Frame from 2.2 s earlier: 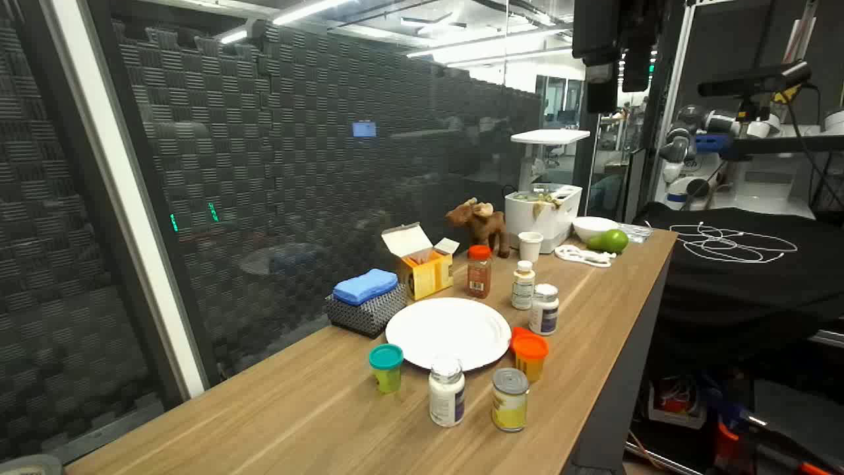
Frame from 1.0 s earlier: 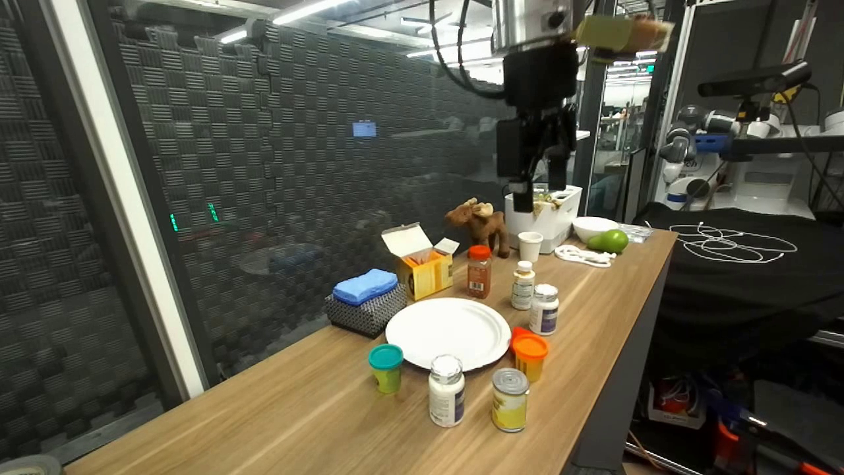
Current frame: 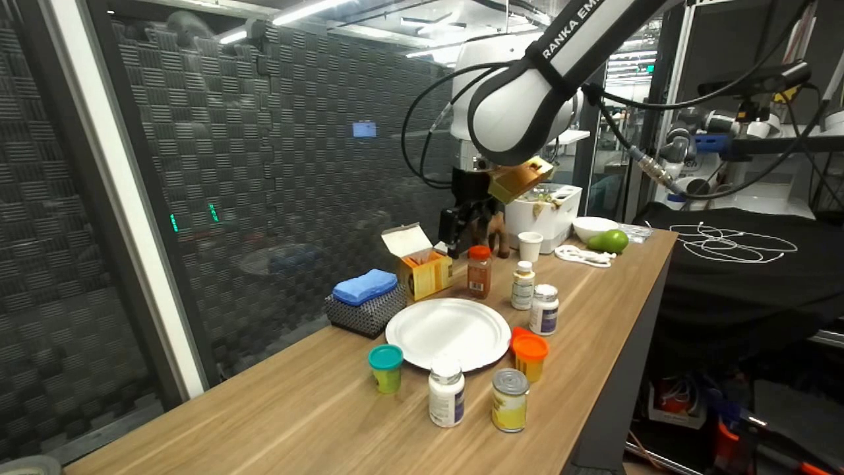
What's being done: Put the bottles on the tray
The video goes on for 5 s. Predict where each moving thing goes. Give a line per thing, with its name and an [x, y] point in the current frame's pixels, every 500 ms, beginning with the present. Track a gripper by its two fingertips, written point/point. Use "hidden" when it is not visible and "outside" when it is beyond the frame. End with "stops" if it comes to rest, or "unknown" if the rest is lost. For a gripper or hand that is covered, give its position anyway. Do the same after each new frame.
spice bottle with red cap: [479, 272] [479, 272] [479, 272] [479, 272] [479, 272] [485, 266] [481, 273] [453, 306] [428, 309] stops
gripper: [480, 237]/[455, 257] [482, 230]/[458, 251] [494, 241]/[470, 262] [489, 245]/[465, 261] [482, 249]/[469, 258] [486, 247]/[472, 256] [491, 231]/[473, 239] [457, 279]/[438, 289] [424, 290]/[404, 300] [423, 273]/[405, 284] [428, 278]/[410, 291]

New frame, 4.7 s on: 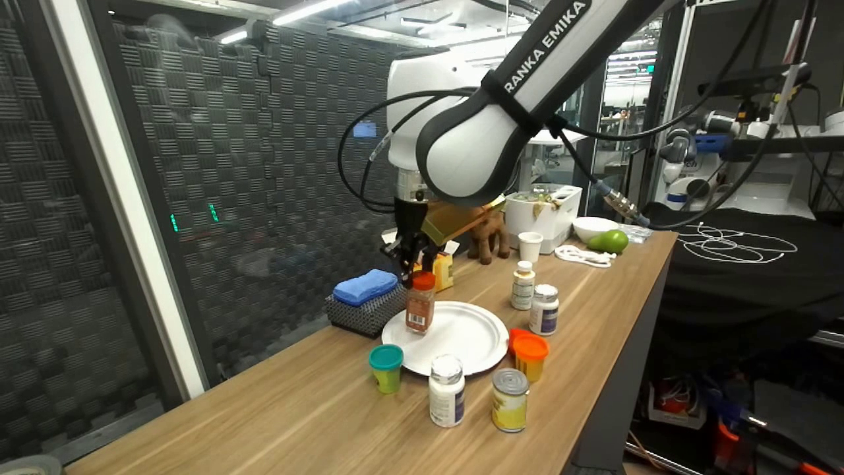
cream pill bottle: [524, 285] [524, 285] [524, 285] [524, 285] [524, 285] [523, 285] [522, 285] [521, 285] [518, 285] [502, 287] [487, 290]
gripper: [426, 273]/[408, 285] [430, 277]/[410, 292] [455, 231]/[418, 251] [523, 206]/[485, 222] [553, 241]/[514, 254] [556, 261]/[515, 270] [551, 273]/[511, 282] [537, 270]/[505, 276] [529, 269]/[517, 272] [504, 235]/[492, 239] [487, 254]/[474, 259]

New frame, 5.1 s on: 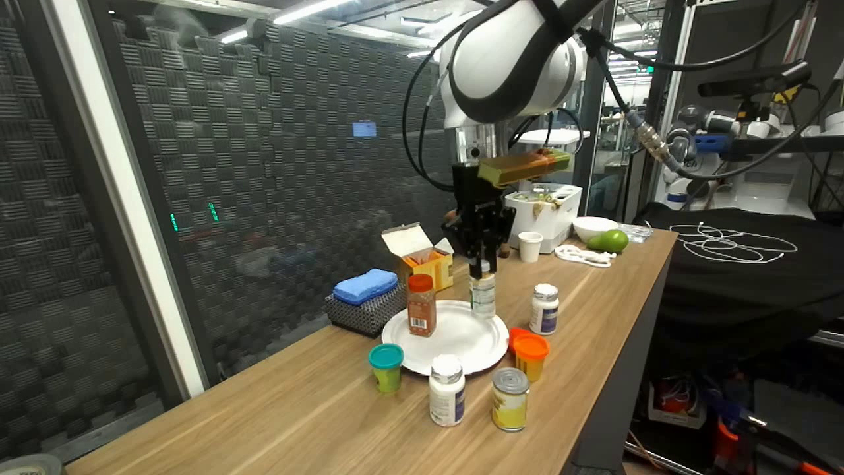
cream pill bottle: [483, 290] [470, 297] [457, 303] [445, 308] [440, 301] stops
gripper: [491, 271]/[479, 277] [484, 303]/[472, 309] [466, 301]/[453, 305] [455, 293]/[443, 297] [450, 286]/[439, 290] [461, 278]/[436, 289] [502, 225]/[464, 237] [577, 229]/[535, 242] [590, 272]/[547, 283] [570, 296]/[527, 304] [551, 296]/[519, 302]

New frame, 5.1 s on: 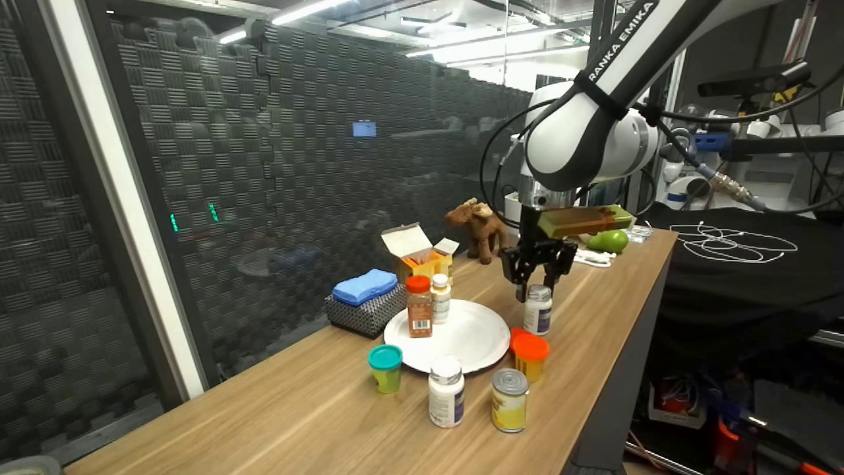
white pill bottle with purple label: [537, 311] [537, 297] [515, 308] [484, 315] [467, 304] stops
gripper: [547, 295]/[522, 300] [543, 276]/[525, 281] [519, 288]/[500, 294] [481, 290]/[463, 296] [468, 280]/[451, 286] [472, 288]/[455, 293] [471, 283]/[452, 289] [475, 259]/[439, 269] [497, 240]/[455, 250] [515, 258]/[466, 272] [481, 315]/[429, 341]

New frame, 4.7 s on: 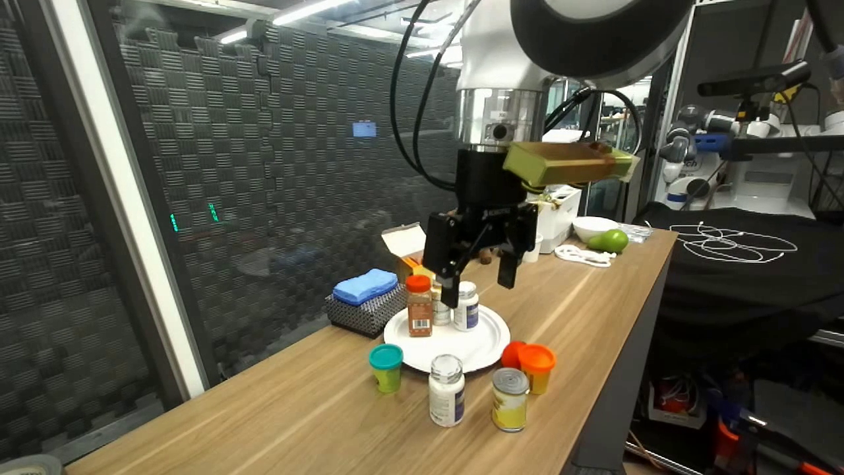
green tub with teal lid: [386, 368] [386, 368] [386, 368] [386, 368] [386, 368] [386, 368] [385, 369] [382, 363] [393, 338] [423, 321] [437, 329]
gripper: [503, 285]/[452, 304] [463, 337]/[409, 368] [429, 350]/[383, 391] [407, 339]/[369, 381] [408, 335]/[373, 372] [405, 344]/[369, 382] [399, 345]/[365, 380] [386, 347]/[366, 367] [396, 317]/[374, 334] [432, 298]/[408, 313] [457, 319]/[431, 332]

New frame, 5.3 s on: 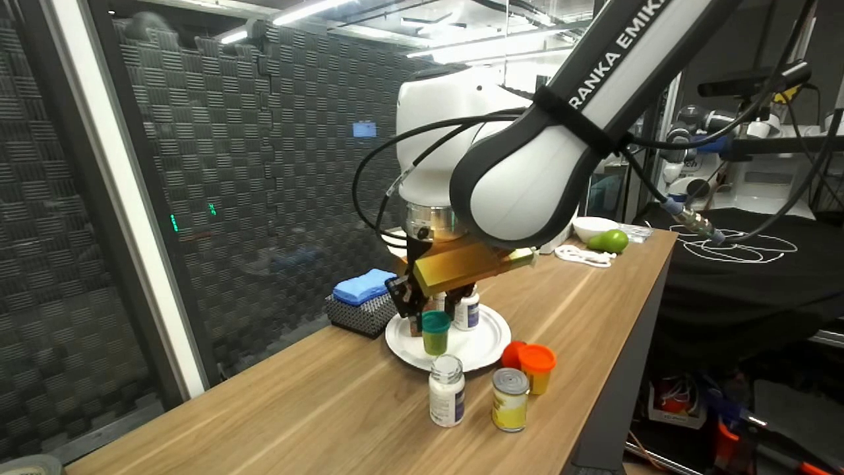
gripper: [447, 317]/[420, 328] [438, 313]/[411, 321] [441, 320]/[415, 327] [434, 319]/[401, 327] [444, 312]/[396, 325] [473, 280]/[419, 300] [496, 279]/[438, 304] [494, 290]/[436, 316] [499, 333]/[441, 366] [487, 367]/[433, 403] [466, 364]/[413, 395]

